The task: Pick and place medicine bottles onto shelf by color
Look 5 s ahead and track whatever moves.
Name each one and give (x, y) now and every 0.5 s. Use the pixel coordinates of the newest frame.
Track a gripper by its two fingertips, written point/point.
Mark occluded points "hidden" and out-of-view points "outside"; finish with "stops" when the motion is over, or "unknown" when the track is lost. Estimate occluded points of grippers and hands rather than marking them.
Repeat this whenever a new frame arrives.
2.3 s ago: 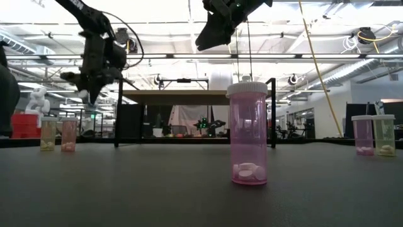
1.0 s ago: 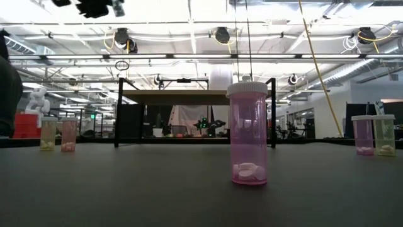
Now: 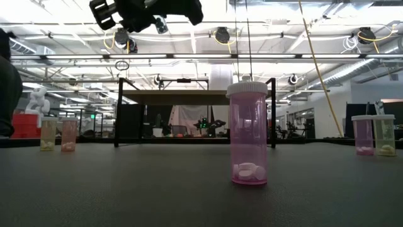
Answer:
light blue pill bottle: (160, 22) (161, 24) (161, 25) (169, 21) (202, 24) (242, 52) (250, 75) (248, 83) stops
left gripper: (161, 15)/(155, 22) (162, 16)/(156, 25) (163, 18)/(157, 28) (162, 11)/(163, 29) (169, 1)/(172, 26) (181, 6)/(174, 26) (181, 15)/(173, 31) (181, 16)/(173, 32) (181, 16)/(173, 32) (181, 16)/(173, 32) (182, 13)/(174, 29)
right gripper: (149, 11)/(151, 2) (149, 11)/(152, 4) (149, 11)/(153, 6) (155, 7)/(160, 5) (191, 13)/(196, 11) (235, 43)/(239, 39) (243, 65)/(247, 62) (242, 72)/(246, 69) (242, 71)/(246, 68) (242, 67)/(246, 64) (247, 40)/(247, 37)

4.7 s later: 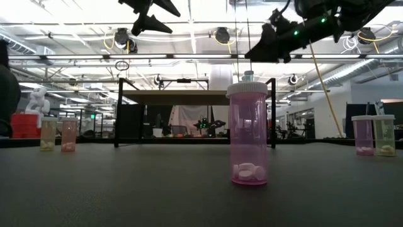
yellow pill bottle: (385, 136) (385, 136) (385, 136) (385, 136) (385, 136) (385, 136) (385, 136) (384, 136) (384, 136) (386, 132) (377, 95)
left gripper: (181, 16)/(173, 32) (183, 11)/(176, 27) (184, 0)/(181, 15) (185, 0)/(183, 7) (180, 0)/(176, 12) (177, 0)/(170, 17) (178, 15)/(173, 31) (180, 21)/(175, 36) (183, 25)/(176, 38) stops
right gripper: (244, 58)/(249, 59) (249, 28)/(246, 21) (263, 11)/(252, 1) outside outside outside (398, 113)/(385, 110) (395, 119)/(383, 115) (390, 125)/(379, 120) (390, 121)/(380, 116) (379, 81)/(372, 75)

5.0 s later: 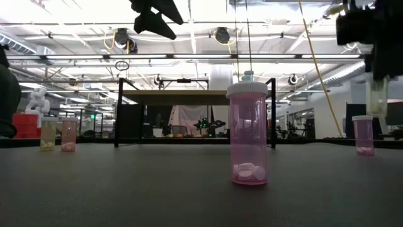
yellow pill bottle: (377, 95) (324, 52) (261, 42) (208, 62) (224, 83) (231, 87) (231, 89) (230, 89) stops
left gripper: (183, 24)/(176, 38) (187, 20)/(178, 37) (182, 26)/(173, 41) (172, 38)/(165, 49) (171, 45)/(164, 53) (172, 46)/(165, 54) (173, 45)/(165, 54) (173, 45)/(165, 54) (173, 45)/(165, 54) (174, 44)/(166, 53) (180, 34)/(173, 45)
right gripper: (379, 81)/(372, 75) (332, 41)/(319, 35) (268, 36)/(257, 30) (211, 59)/(205, 54) (226, 78)/(220, 76) (234, 82)/(227, 82) (233, 81)/(226, 81) (231, 79)/(224, 78) (228, 77)/(221, 74) (229, 42)/(223, 38) outside

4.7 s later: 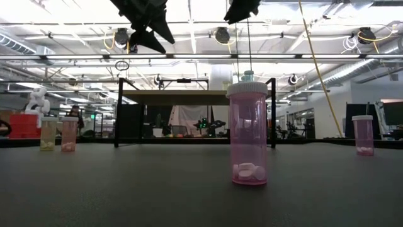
left gripper: (174, 44)/(166, 53) (184, 28)/(178, 39) (195, 7)/(186, 25) (192, 0)/(186, 8) (183, 0)/(177, 8) (172, 2)/(164, 19) (140, 14)/(133, 30) (59, 49)/(54, 56) (40, 104)/(27, 106) (50, 120)/(38, 120) (55, 122)/(45, 119)
right gripper: (229, 25)/(224, 20) outside (259, 6)/(254, 0) outside outside outside (343, 34)/(338, 19) (209, 33)/(200, 4) (185, 26)/(190, 0) (188, 29)/(193, 0) (189, 28)/(194, 0)

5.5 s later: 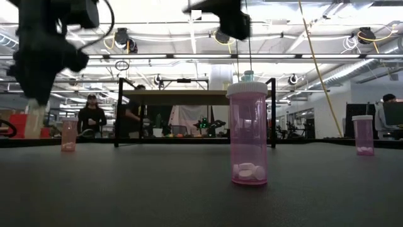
yellow pill bottle: (35, 119) (87, 61) (139, 3) (143, 1) (149, 1) (147, 1) (147, 1) hidden hidden hidden hidden
right gripper: (183, 11)/(188, 0) (161, 6)/(167, 0) (140, 0)/(146, 0) (140, 1)/(146, 0) (142, 2)/(146, 0) (143, 0)/(148, 0) (142, 0)/(147, 0) outside outside outside outside

